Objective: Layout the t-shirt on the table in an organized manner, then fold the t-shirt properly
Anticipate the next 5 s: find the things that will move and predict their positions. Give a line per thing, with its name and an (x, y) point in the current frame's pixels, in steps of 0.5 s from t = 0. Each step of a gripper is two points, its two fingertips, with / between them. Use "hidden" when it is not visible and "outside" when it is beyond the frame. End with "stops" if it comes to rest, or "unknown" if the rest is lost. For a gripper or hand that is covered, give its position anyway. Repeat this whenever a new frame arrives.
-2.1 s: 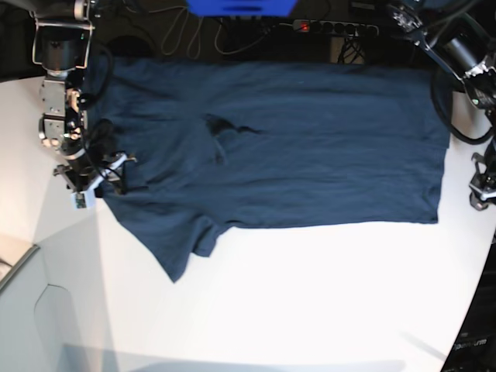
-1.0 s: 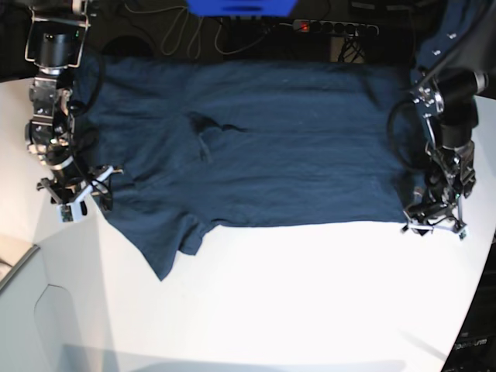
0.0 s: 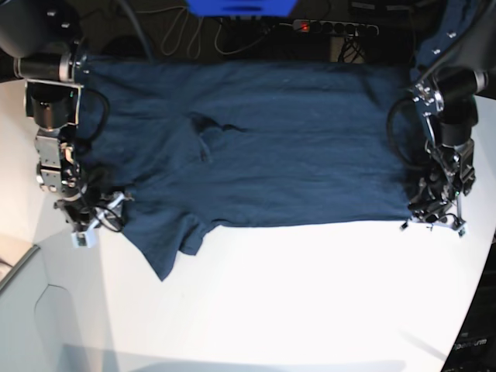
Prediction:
dark blue t-shirt: (246, 151) (244, 155) (240, 169) (239, 161) (242, 153) (246, 139) (246, 135) stops
robot's left gripper: (421, 219)/(420, 219) (422, 239)/(421, 240) (415, 250)/(414, 251) (422, 238)/(421, 239) (433, 226)/(432, 226) (448, 193)/(448, 194) (441, 176)/(440, 177) (436, 162)/(435, 162) (433, 158)/(432, 159) (437, 155)/(429, 166) (437, 154)/(429, 164)
robot's right gripper: (126, 220)/(104, 221) (114, 222)/(112, 222) (97, 240)/(95, 240) (96, 224)/(94, 224) (103, 206)/(100, 206) (100, 177)/(97, 178) (108, 155)/(106, 155) (110, 147)/(108, 148) (112, 146)/(109, 147) (102, 173)/(77, 177) (147, 221)/(124, 225)

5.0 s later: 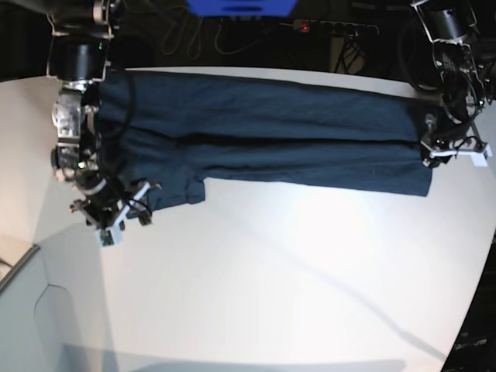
robot's left gripper: (437, 154)/(429, 164) (436, 154)/(428, 164) (436, 153)/(428, 164) (434, 152)/(426, 163) (432, 152)/(424, 163) (432, 152)/(424, 163) (436, 151)/(421, 171) (434, 144)/(424, 158) (417, 151)/(406, 161) (416, 151)/(409, 156) (420, 162)/(418, 163)
robot's right gripper: (147, 221)/(124, 225) (138, 209)/(117, 213) (133, 206)/(133, 207) (113, 178)/(111, 178) (101, 130)/(100, 130) (111, 110)/(110, 110) (112, 110)/(111, 111) (114, 110)/(112, 110) (114, 110)/(113, 110) (117, 108)/(116, 108) (118, 113)/(117, 113)

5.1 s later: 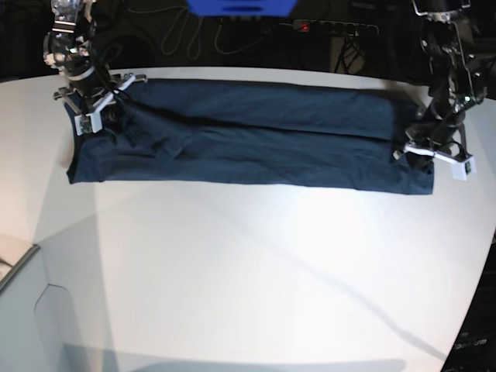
dark blue t-shirt: (246, 135) (221, 134) (198, 133) (196, 134) (193, 134) stops
robot's left gripper: (417, 163)/(414, 164) (300, 172)/(296, 172) (233, 147)/(229, 145) (221, 153)/(218, 151) (208, 156)/(205, 154) (205, 145)/(178, 131) (252, 172)/(220, 158) (240, 129)/(213, 114) (209, 128)/(185, 107) (343, 168)/(314, 159) (381, 166)/(352, 164)
robot's right gripper: (118, 115)/(117, 115) (118, 116)/(117, 116) (118, 116)/(117, 116) (118, 118)/(117, 118) (118, 118)/(117, 118) (118, 118)/(117, 118) (118, 118)/(117, 118) (118, 118)/(117, 118) (118, 118)/(117, 118) (110, 138)/(81, 138) (110, 143)/(83, 142)

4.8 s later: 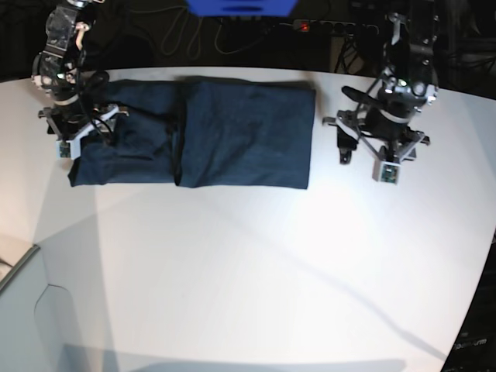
dark blue t-shirt: (192, 133) (190, 135) (187, 137) (184, 138) (184, 138) (205, 140) (234, 141) (245, 142) (255, 142) stops
robot's left gripper: (375, 165)/(345, 160) (387, 167)/(359, 166) (387, 166)/(359, 165) (388, 167)/(359, 166) (385, 152)/(358, 152) (385, 153)/(358, 153) (385, 150)/(358, 150) (376, 135)/(349, 135) (340, 134)/(313, 132) stops
robot's right gripper: (111, 144)/(83, 143) (105, 144)/(78, 143) (107, 146)/(81, 144) (100, 146)/(94, 145) (97, 144)/(93, 144) (146, 164)/(141, 165) (231, 154)/(227, 157) (261, 146)/(257, 150) (268, 150)/(264, 153) (290, 141)/(287, 145) (273, 146)/(269, 151)

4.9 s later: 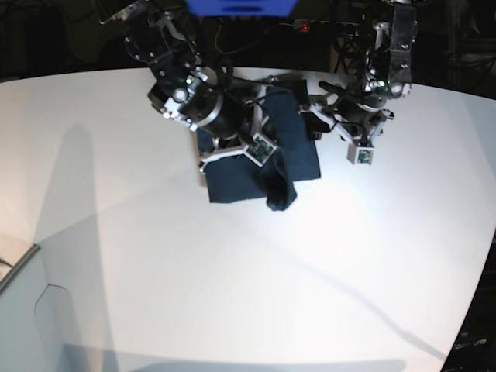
dark blue t-shirt: (257, 142) (256, 140) (258, 142) (257, 140) (257, 140) (257, 139) (257, 137) (257, 137) (259, 137) (259, 137) (269, 137)
robot's left gripper: (342, 137)/(315, 135) (342, 137)/(315, 136) (343, 137)/(316, 135) (358, 135)/(331, 135) (423, 129)/(397, 135) (427, 129)/(402, 135) (432, 130)/(407, 136) (406, 136)/(384, 146) (343, 124)/(324, 136) (325, 122)/(306, 133) (340, 142)/(321, 154)
robot's right gripper: (276, 145)/(271, 150) (267, 137)/(263, 142) (280, 145)/(274, 151) (293, 132)/(272, 158) (219, 171)/(192, 189) (251, 116)/(227, 136) (294, 77)/(276, 105) (251, 129)/(226, 151) (221, 142)/(194, 161) (219, 142)/(193, 161) (214, 142)/(187, 161)

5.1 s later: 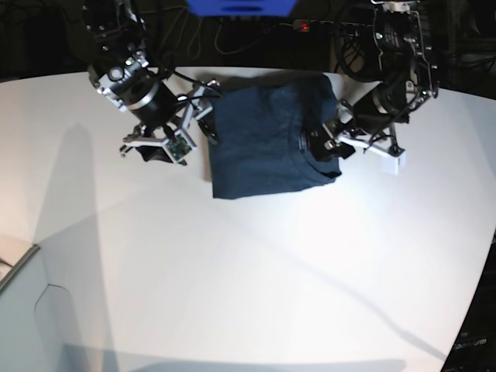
dark blue t-shirt: (271, 137) (269, 137) (262, 138) (260, 139) (233, 149) (209, 160) (184, 157) (173, 153) (168, 149) stops
robot's left gripper: (338, 143)/(320, 155) (321, 128)/(303, 140) (313, 131)/(299, 136) (304, 137)/(300, 139) (279, 172)/(274, 171) (242, 195)/(238, 193) (204, 197)/(202, 192) (188, 197)/(187, 191) (173, 193)/(172, 188) (174, 206)/(171, 183) (167, 233)/(165, 209)
robot's right gripper: (213, 141)/(187, 160) (214, 142)/(188, 161) (214, 142)/(188, 161) (203, 143)/(177, 161) (133, 164)/(104, 171) (74, 147)/(47, 144) (70, 128)/(44, 123) stops

